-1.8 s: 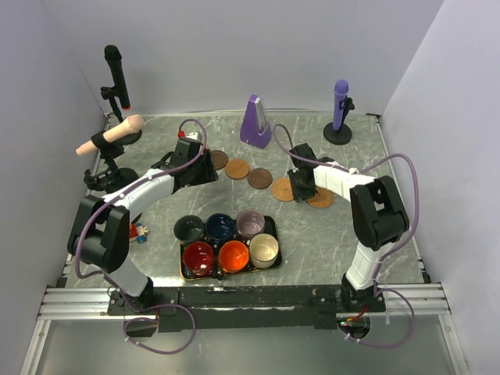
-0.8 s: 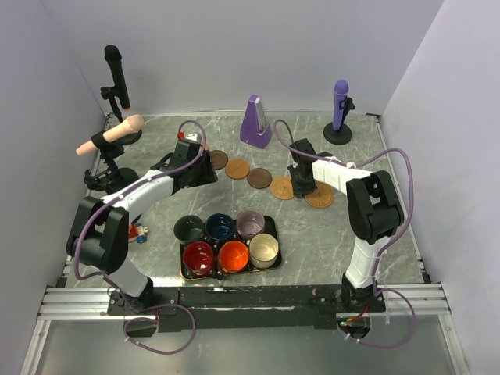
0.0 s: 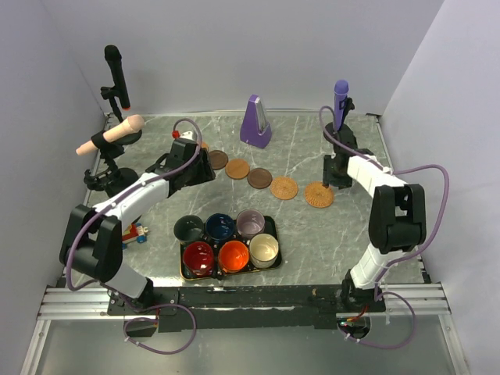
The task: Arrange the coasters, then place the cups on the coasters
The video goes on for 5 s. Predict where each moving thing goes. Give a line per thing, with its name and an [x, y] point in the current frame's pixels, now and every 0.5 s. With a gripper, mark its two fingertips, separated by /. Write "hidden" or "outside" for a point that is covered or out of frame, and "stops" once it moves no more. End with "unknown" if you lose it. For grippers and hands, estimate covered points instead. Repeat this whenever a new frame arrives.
robot's left gripper: [200, 178]/[214, 175] [198, 180]/[212, 176] [197, 181]/[212, 177] [197, 181]/[212, 177] [198, 182]/[213, 178] [198, 181]/[213, 178] [197, 178]/[212, 175] [164, 197]/[189, 187] [168, 250]/[189, 236] [176, 242]/[186, 235] [174, 232]/[174, 232]
robot's right gripper: [327, 187]/[339, 188] [326, 196]/[336, 198] [325, 196]/[333, 198] [322, 197]/[329, 198] [320, 198]/[326, 199] [319, 198]/[327, 199] [315, 198]/[331, 201] [315, 175]/[333, 178] [297, 174]/[315, 174] [293, 173]/[310, 172] [292, 172]/[310, 171]

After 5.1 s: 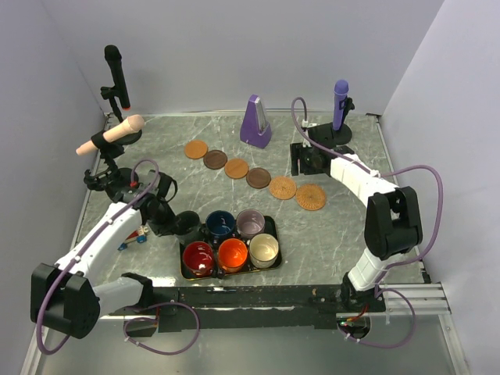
dark green cup: [187, 226] [186, 196] [185, 165] [184, 135] [188, 136] [190, 137] [191, 141] stops
robot's left gripper: [174, 231]/[174, 231] [166, 216]/[166, 216] [164, 172]/[164, 172] [172, 133]/[172, 133] [178, 132]/[178, 132] [180, 133]/[180, 133] [181, 137]/[181, 137] [181, 137]/[181, 137] [182, 137]/[182, 137] [180, 135]/[186, 135] [176, 133]/[195, 131]

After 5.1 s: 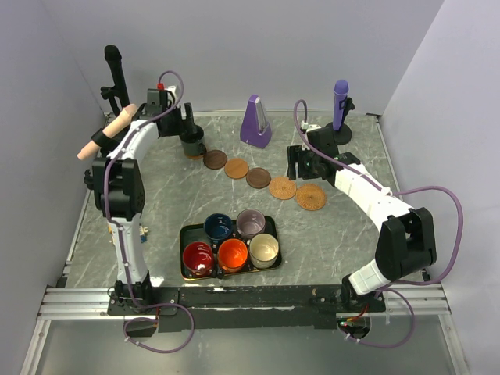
robot's left gripper: [176, 133]/[196, 131] [193, 135]/[215, 134] [191, 142]/[207, 142] [192, 145]/[203, 144] [198, 150]/[207, 149] [197, 152]/[205, 151] [195, 155]/[202, 154] [191, 156]/[199, 156] [185, 155]/[203, 154] [200, 168]/[221, 170] [198, 218]/[216, 218]
robot's right gripper: [288, 174]/[307, 173] [287, 178]/[306, 177] [287, 177]/[306, 176] [287, 177]/[306, 175] [287, 177]/[305, 176] [287, 177]/[305, 176] [286, 177]/[305, 176] [286, 177]/[305, 176] [287, 177]/[305, 176] [287, 177]/[305, 176] [284, 183]/[303, 182]

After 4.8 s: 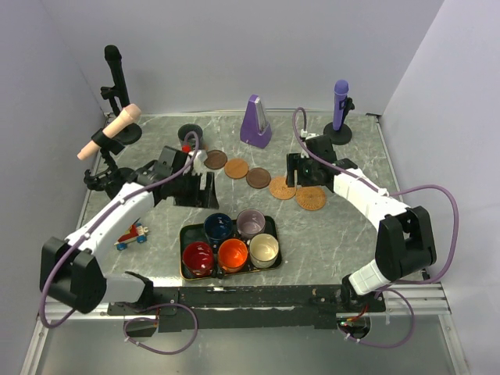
dark blue cup: [219, 228] [219, 228] [216, 203] [213, 177] [211, 159] [211, 154] [213, 152] stops
robot's left gripper: [197, 205]/[218, 206] [201, 225]/[214, 224] [205, 227]/[205, 227] [203, 190]/[203, 190] [201, 154]/[201, 154] [200, 154]/[200, 154] [203, 152]/[203, 152] [203, 152]/[203, 152] [204, 151]/[204, 151] [202, 150]/[206, 150] [202, 149]/[208, 148]

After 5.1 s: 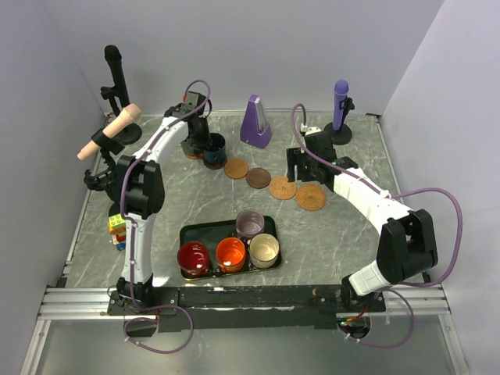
mauve cup: [250, 223] [250, 223] [250, 223] [250, 223] [250, 223] [252, 222] [247, 218] [239, 201] [234, 162] [235, 155] [239, 156]
robot's left gripper: [202, 149]/[208, 148] [199, 144]/[211, 142] [193, 143]/[212, 142] [224, 187]/[241, 196] [240, 205]/[253, 218] [249, 210]/[251, 213] [241, 209]/[241, 209] [227, 191]/[227, 191] [222, 147]/[222, 147] [223, 152]/[223, 152] [228, 151]/[228, 151]
robot's right gripper: [288, 175]/[308, 174] [288, 175]/[308, 174] [289, 180]/[308, 179] [291, 193]/[311, 192] [292, 196]/[312, 197] [295, 194]/[315, 195] [294, 195]/[314, 196] [294, 196]/[314, 197] [293, 196]/[313, 196] stops

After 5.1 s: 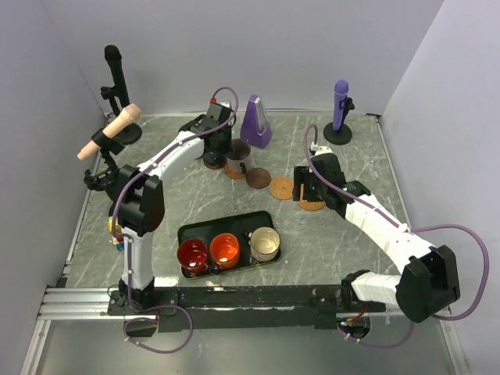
robot's left gripper: [228, 151]/[228, 151] [227, 154]/[227, 154] [227, 154]/[227, 154] [228, 156]/[228, 156] [228, 155]/[228, 155] [226, 152]/[229, 152] [225, 150]/[232, 151] [225, 144]/[235, 145] [217, 140]/[237, 143] [214, 177]/[232, 183] [198, 175]/[219, 177]
robot's right gripper: [293, 193]/[314, 192] [294, 192]/[314, 191] [294, 191]/[314, 190] [294, 191]/[314, 190] [294, 191]/[314, 190] [294, 191]/[314, 190] [294, 191]/[314, 190] [294, 191]/[315, 190] [291, 197]/[310, 195] [277, 232]/[292, 225] [276, 238]/[282, 234]

